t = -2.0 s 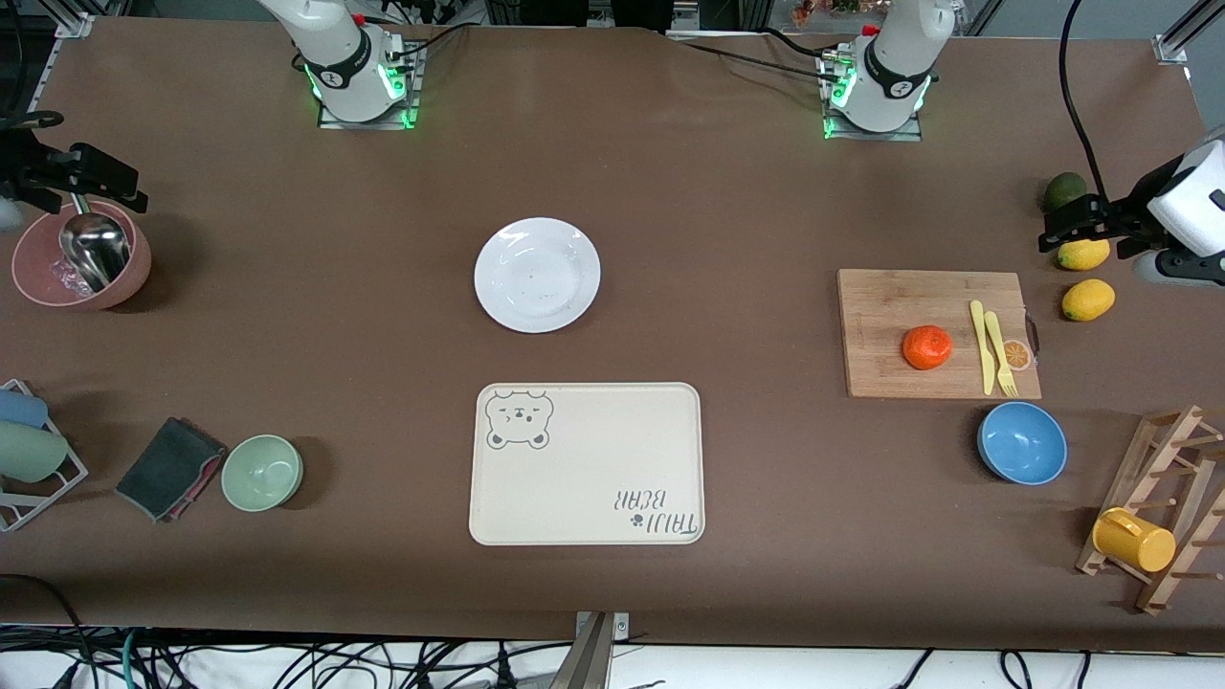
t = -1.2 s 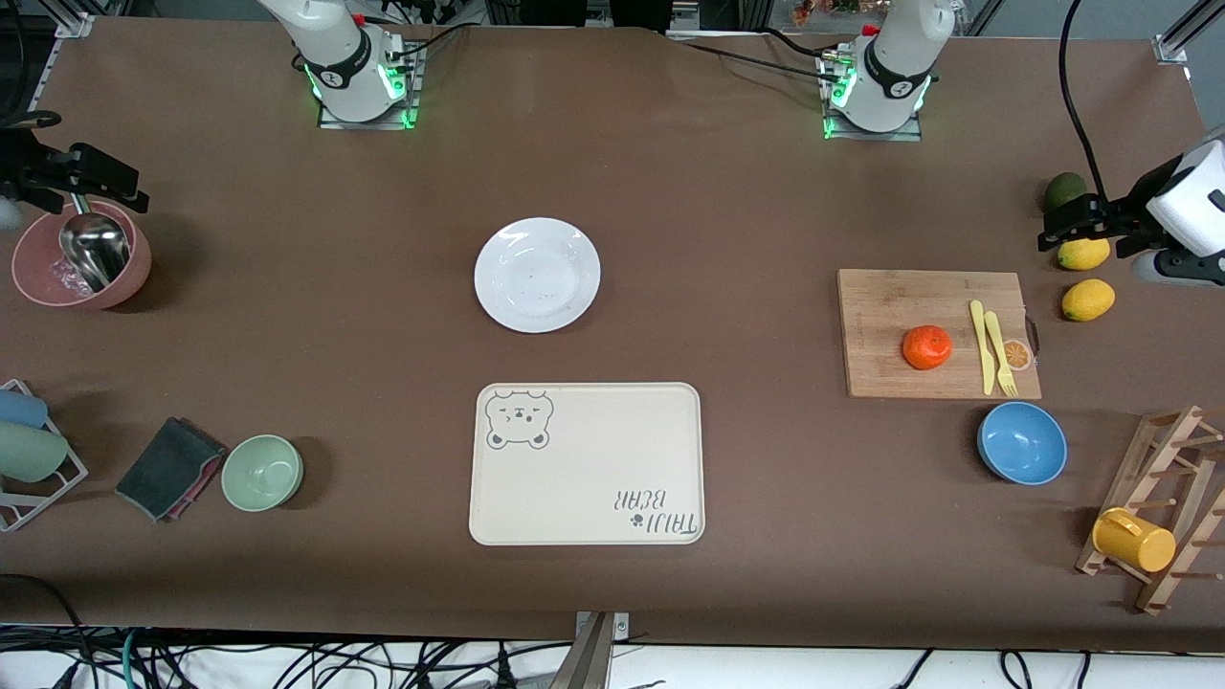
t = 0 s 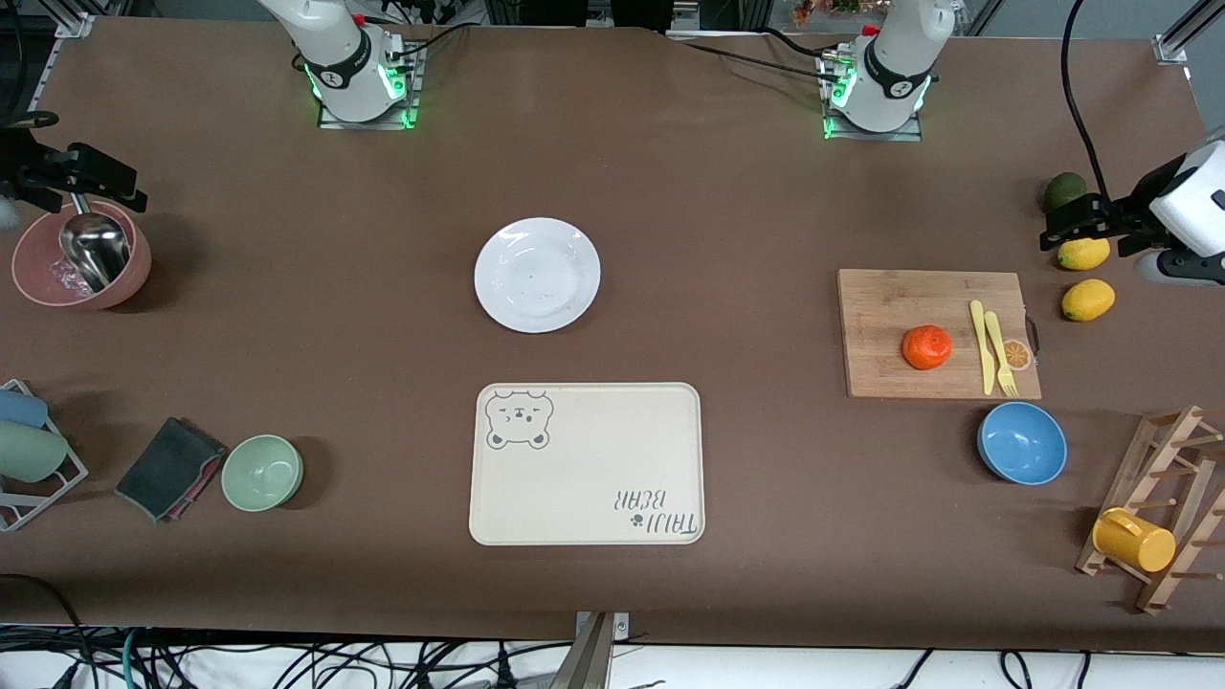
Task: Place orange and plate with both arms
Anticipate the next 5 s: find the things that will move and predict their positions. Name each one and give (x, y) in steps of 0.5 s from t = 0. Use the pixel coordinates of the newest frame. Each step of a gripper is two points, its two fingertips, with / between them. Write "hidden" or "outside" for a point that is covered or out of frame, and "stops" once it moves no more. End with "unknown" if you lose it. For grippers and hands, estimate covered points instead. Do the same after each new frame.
orange: (926, 346) (926, 346) (926, 346) (926, 346) (926, 346) (926, 346) (924, 348) (922, 348) (920, 348) (914, 350) (893, 357)
robot's left gripper: (1045, 242)/(1117, 248) (1044, 241)/(1115, 247) (1030, 248)/(1098, 253) (989, 287)/(1050, 291) (958, 304)/(1015, 306) (939, 321)/(993, 323) (896, 342)/(946, 341) (896, 344)/(945, 343) (904, 343)/(955, 343) (894, 341)/(943, 340) (872, 351)/(910, 349)

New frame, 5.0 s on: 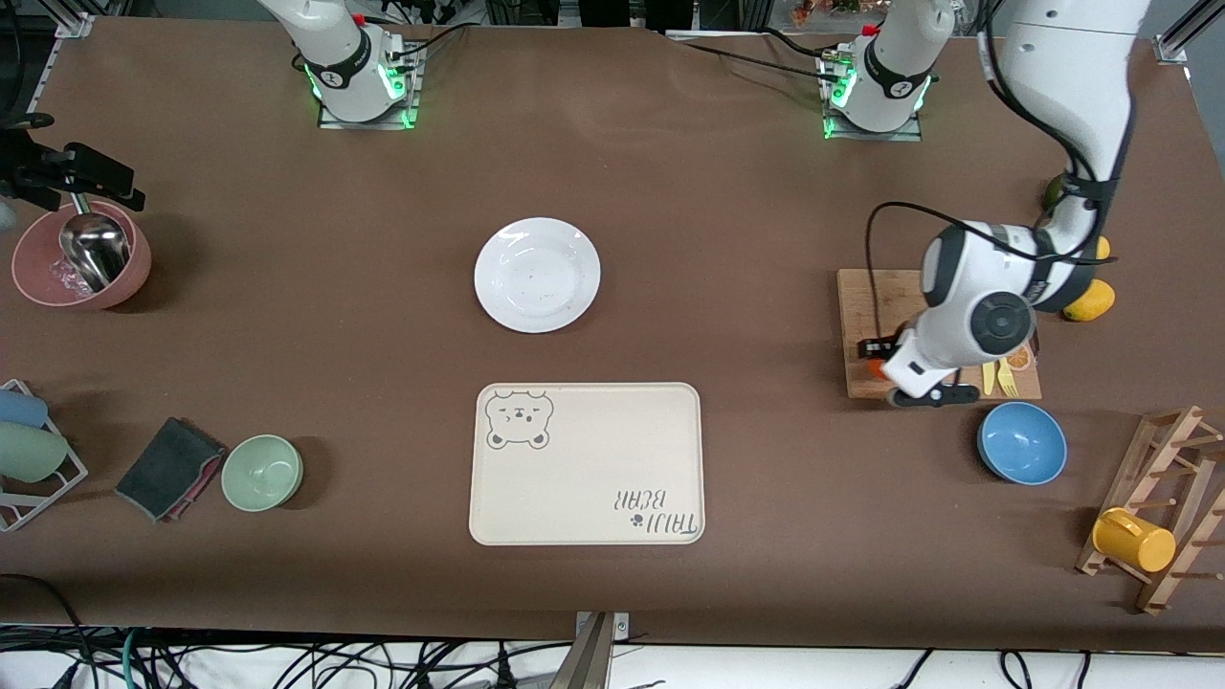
orange: (892, 358) hidden (553, 255) (544, 253) stops
robot's left gripper: (865, 351)/(902, 349) (701, 314)/(736, 300) (542, 251)/(576, 236) (524, 251)/(555, 238) (540, 278)/(582, 254) (658, 324)/(706, 297) (833, 360)/(891, 351) (964, 333)/(1028, 342) (1003, 282)/(1074, 296) (1003, 241)/(1076, 256) (1004, 242)/(1076, 257)
robot's right gripper: (60, 203)/(137, 203) (61, 203)/(137, 203) (61, 203)/(137, 203) (59, 203)/(136, 203) (58, 203)/(134, 203) (52, 205)/(128, 207) (55, 211)/(129, 213) (102, 215)/(172, 210) (202, 237)/(253, 221) (308, 269)/(327, 250) (353, 302)/(366, 287)

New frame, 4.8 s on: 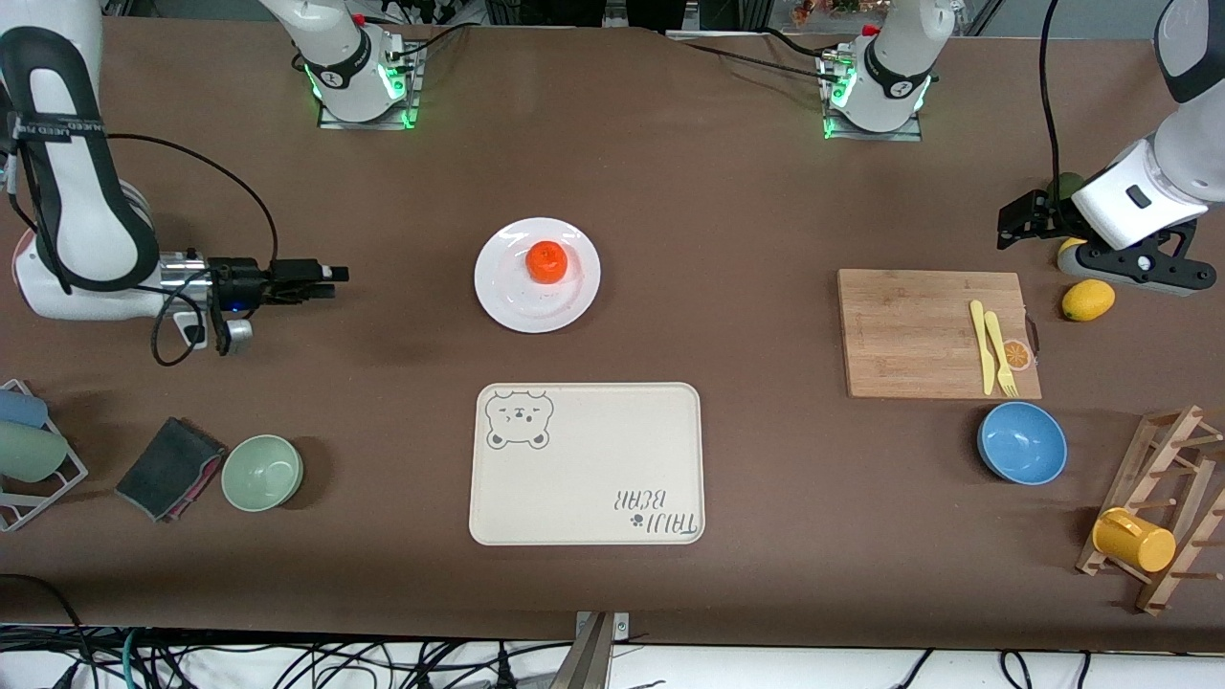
orange: (545, 262) (545, 262) (545, 262) (545, 262) (546, 262) (547, 260) (553, 261) (555, 274) (559, 351) (567, 425) (569, 437)
white plate: (538, 274) (538, 274) (538, 274) (538, 274) (538, 274) (540, 274) (543, 274) (540, 282) (542, 357) (548, 430) (549, 442)
robot's left gripper: (1003, 242)/(1075, 257) (1004, 242)/(1076, 257) (1004, 241)/(1076, 255) (1003, 240)/(1075, 255) (1024, 261)/(1096, 272) (1024, 268)/(1096, 279) (1024, 268)/(1095, 279) (1024, 269)/(1095, 279) (1026, 271)/(1097, 281) stops
robot's right gripper: (335, 290)/(348, 274) (387, 314)/(401, 300) (444, 316)/(460, 305) (467, 298)/(482, 286) (484, 286)/(499, 275) (491, 280)/(499, 273) (496, 276)/(497, 275) (495, 280)/(496, 279) (482, 348)/(482, 347) (502, 420)/(503, 420) (501, 429)/(501, 429)

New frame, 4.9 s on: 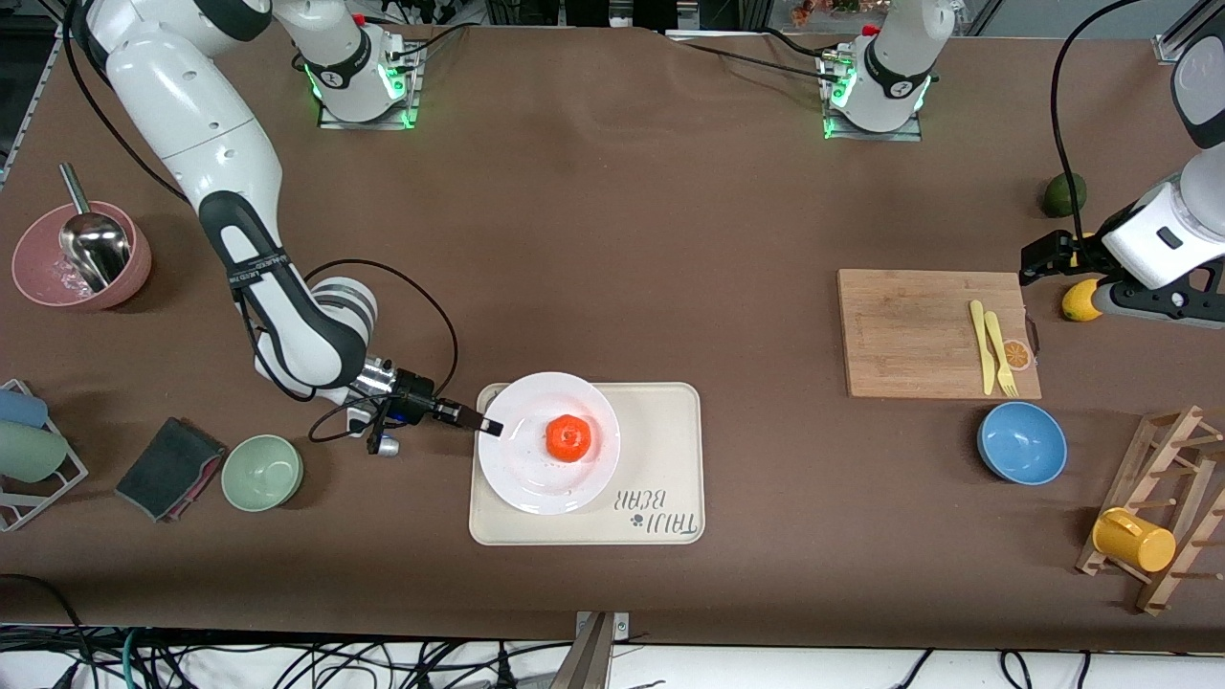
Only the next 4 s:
robot's right gripper: (500, 430)/(500, 430) (499, 428)/(501, 428) (480, 432)/(493, 432) (429, 378)/(452, 366) (306, 325)/(340, 306) (180, 272)/(234, 254) (146, 223)/(213, 218) (127, 214)/(202, 216) (122, 213)/(197, 215)

